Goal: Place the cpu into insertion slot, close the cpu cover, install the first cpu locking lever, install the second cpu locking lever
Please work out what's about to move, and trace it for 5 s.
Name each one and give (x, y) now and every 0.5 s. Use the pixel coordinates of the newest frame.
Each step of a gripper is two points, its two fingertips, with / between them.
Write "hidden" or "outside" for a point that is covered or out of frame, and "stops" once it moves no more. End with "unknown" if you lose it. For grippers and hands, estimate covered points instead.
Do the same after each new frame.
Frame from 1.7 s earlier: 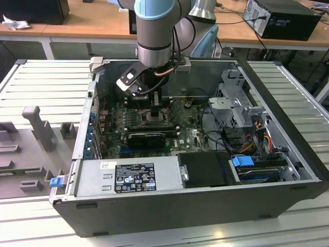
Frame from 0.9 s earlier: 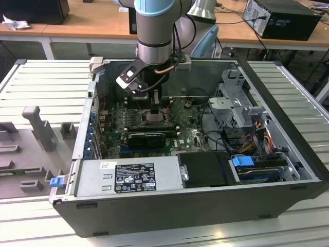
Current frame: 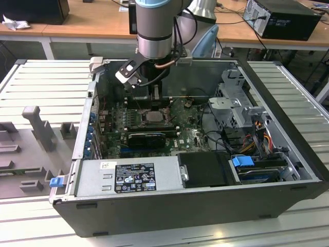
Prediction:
gripper: (155, 110)/(155, 110) (155, 107)/(155, 107) (155, 103)/(155, 103) (155, 99)/(155, 99) (155, 95)/(155, 95) (156, 93)/(156, 93) (164, 93)/(164, 93) (171, 94)/(171, 94) (173, 97)/(173, 97) (179, 99)/(179, 99) (184, 101)/(184, 100)

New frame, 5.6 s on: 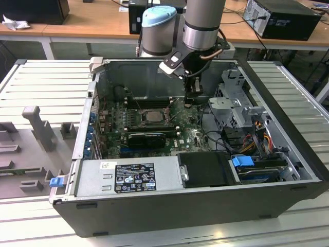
metal CPU cover: (172, 110) (169, 109) (168, 109) (167, 109) (162, 111) (155, 116) stops
gripper: (188, 103)/(188, 103) (186, 105)/(186, 105) (177, 105)/(177, 105) (175, 105)/(175, 105) (172, 105)/(172, 105) (171, 105)/(171, 105) (169, 108)/(169, 108) (164, 109)/(164, 109) (160, 109)/(160, 109) (156, 109)/(156, 109) (155, 109)/(155, 109)

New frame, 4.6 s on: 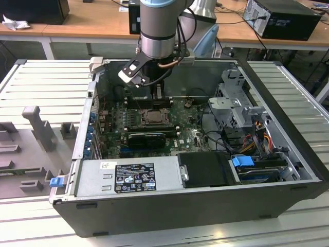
gripper: (156, 109)/(156, 109) (155, 109)/(155, 109) (155, 106)/(155, 106) (155, 103)/(155, 103) (155, 98)/(155, 98) (155, 91)/(155, 91) stops

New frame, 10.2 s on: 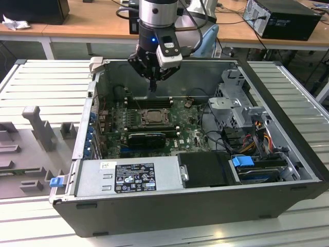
gripper: (153, 91)/(153, 91) (153, 91)/(153, 91) (153, 91)/(153, 91) (153, 91)/(152, 91) (152, 92)/(151, 92) (146, 92)/(146, 93) (141, 95)/(141, 95) (138, 96)/(137, 96) (136, 97)/(136, 97) (136, 97)/(136, 97) (134, 98)/(133, 98)

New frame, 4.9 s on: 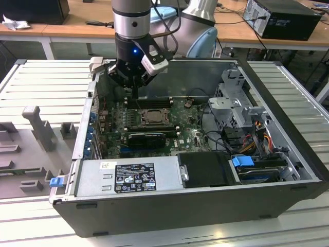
CPU locking lever: (136, 101) (136, 101) (136, 101) (136, 101) (136, 101) (136, 101) (137, 101) (138, 101) (140, 100) (142, 100) (147, 103)
gripper: (135, 98)/(134, 98) (129, 100)/(129, 100) (128, 100)/(128, 100) (128, 99)/(127, 99) (128, 99)/(127, 99) (128, 98)/(128, 98) (131, 97)/(130, 97) (134, 97)/(134, 97) (137, 97)/(137, 97) (140, 97)/(139, 97) (141, 97)/(141, 97)

